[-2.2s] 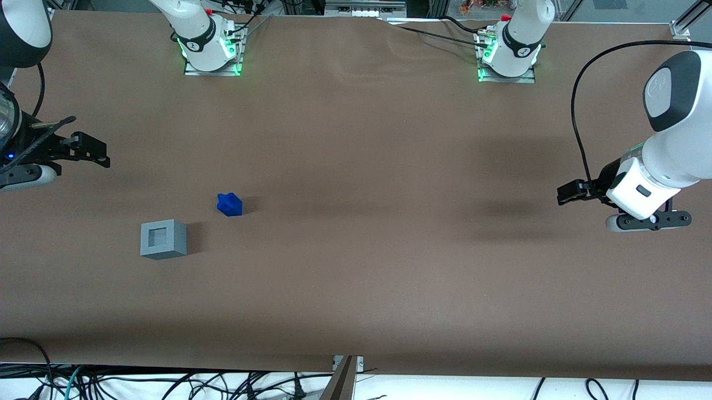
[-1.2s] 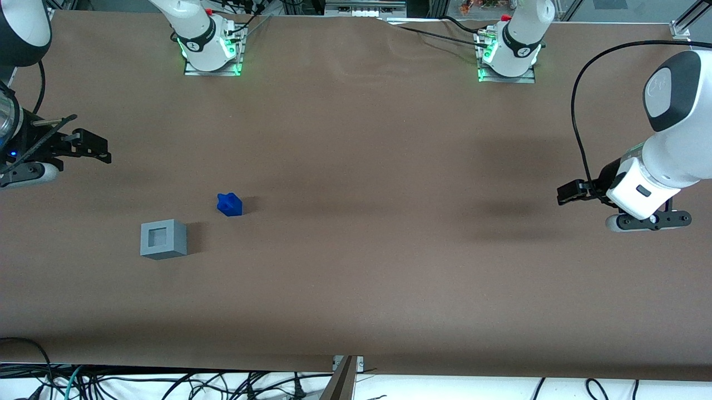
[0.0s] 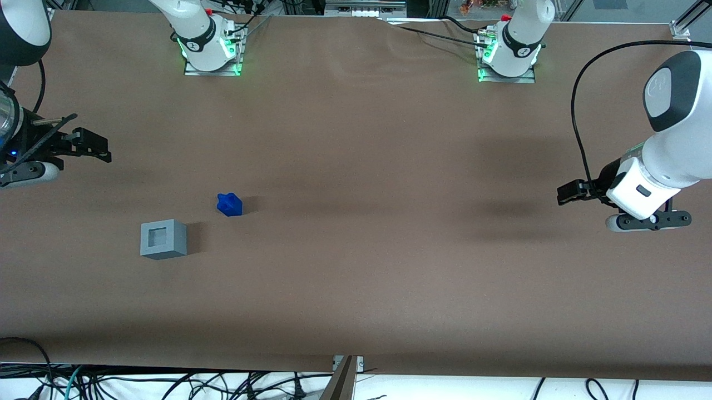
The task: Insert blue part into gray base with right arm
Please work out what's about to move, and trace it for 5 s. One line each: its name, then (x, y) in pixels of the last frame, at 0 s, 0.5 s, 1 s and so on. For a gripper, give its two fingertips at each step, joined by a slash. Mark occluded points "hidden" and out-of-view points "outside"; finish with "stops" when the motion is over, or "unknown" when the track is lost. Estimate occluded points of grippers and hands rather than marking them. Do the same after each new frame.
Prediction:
blue part: (229, 204) (229, 204) (229, 204) (229, 204) (229, 204) (229, 204) (229, 204) (228, 205) (215, 209) (163, 218) (147, 227)
gripper: (64, 166)/(107, 158) (67, 165)/(110, 157) (89, 170)/(130, 164) (166, 195)/(200, 191) (202, 206)/(231, 202) (212, 205)/(241, 200) (214, 205)/(243, 201) (220, 205)/(240, 202) (207, 209)/(224, 207) (149, 217)/(167, 214) (135, 228)/(153, 224)

